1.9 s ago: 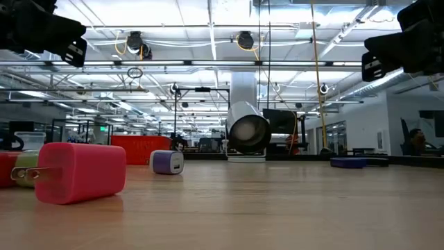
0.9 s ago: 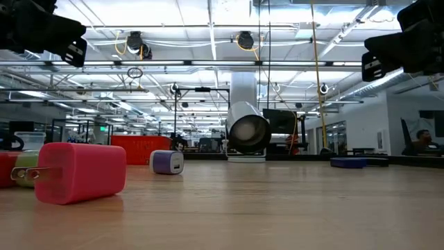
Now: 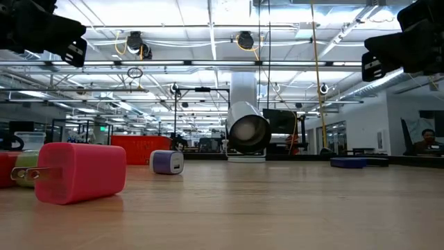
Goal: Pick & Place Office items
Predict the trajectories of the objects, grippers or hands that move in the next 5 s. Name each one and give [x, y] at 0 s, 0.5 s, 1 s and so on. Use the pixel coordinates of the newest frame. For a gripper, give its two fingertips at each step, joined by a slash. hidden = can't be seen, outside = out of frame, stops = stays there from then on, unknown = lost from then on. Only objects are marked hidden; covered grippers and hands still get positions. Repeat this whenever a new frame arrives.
robot's right gripper: [363, 64]/[363, 64] [363, 64]/[363, 64] [363, 64]/[363, 64] [363, 33]/[363, 33] [349, 41]/[349, 41] [328, 44]/[326, 57] [337, 115]/[349, 114] [356, 158]/[374, 157] [364, 176]/[380, 175] [366, 178]/[379, 177] [368, 178]/[378, 178]

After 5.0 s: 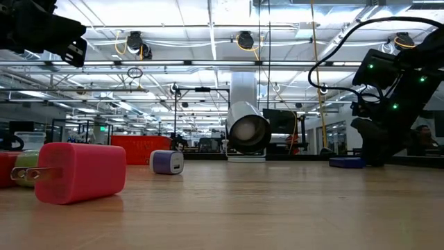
black eraser: [368, 162] [355, 149] [342, 135] [329, 122] [333, 72] [386, 56] hidden hidden hidden hidden hidden
robot's right gripper: [368, 178]/[378, 178] [355, 167]/[364, 168] [342, 146]/[349, 150] [324, 122]/[327, 129] [322, 70]/[319, 83] [387, 42]/[378, 60] outside outside outside outside [381, 59]/[369, 73]

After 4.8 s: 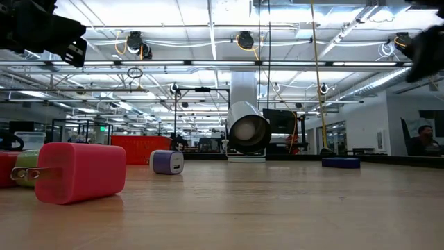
robot's right gripper: [415, 67]/[394, 84] [363, 86]/[358, 94] [332, 136]/[341, 133] [333, 151]/[343, 150] [339, 164]/[348, 162] [331, 164]/[338, 163] [325, 152]/[330, 152] [310, 119]/[310, 119] [316, 130]/[317, 127] [336, 162]/[337, 155] [334, 166]/[334, 160]

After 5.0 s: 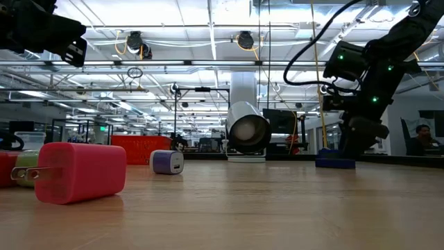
blue eraser: [334, 158] [334, 158] [334, 158] [334, 158] [335, 157] [335, 157] [333, 147] [332, 124] [330, 78] [357, 10] hidden
robot's right gripper: [334, 166]/[334, 160] [335, 166]/[334, 162] [335, 166]/[335, 163] [335, 166]/[335, 164] [335, 165]/[335, 164] [335, 165]/[335, 164] [333, 151]/[333, 151] [333, 129]/[332, 131] [330, 84]/[328, 87] outside outside

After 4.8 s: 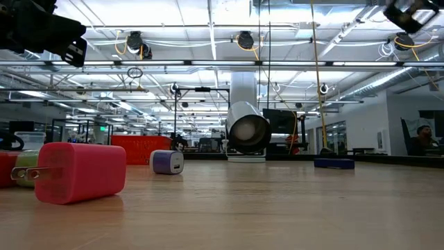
robot's right gripper: outside/[423, 2] outside outside outside outside outside outside outside outside [291, 69]/[293, 70] [304, 82]/[309, 81]

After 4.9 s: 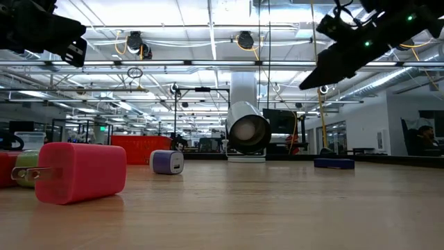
purple eraser: [334, 163] [334, 163] [334, 163] [334, 163] [334, 163] [334, 163] [334, 163] [334, 163] [334, 162] [340, 119] [357, 49]
robot's right gripper: [299, 89]/[303, 88] [315, 85]/[324, 86] [321, 125]/[329, 126] [329, 147]/[338, 150] [320, 161]/[335, 163] [321, 171]/[336, 172] [325, 172]/[334, 172] [327, 173]/[333, 172] [329, 172]/[332, 171] [331, 128]/[332, 134] [377, 30]/[366, 48]

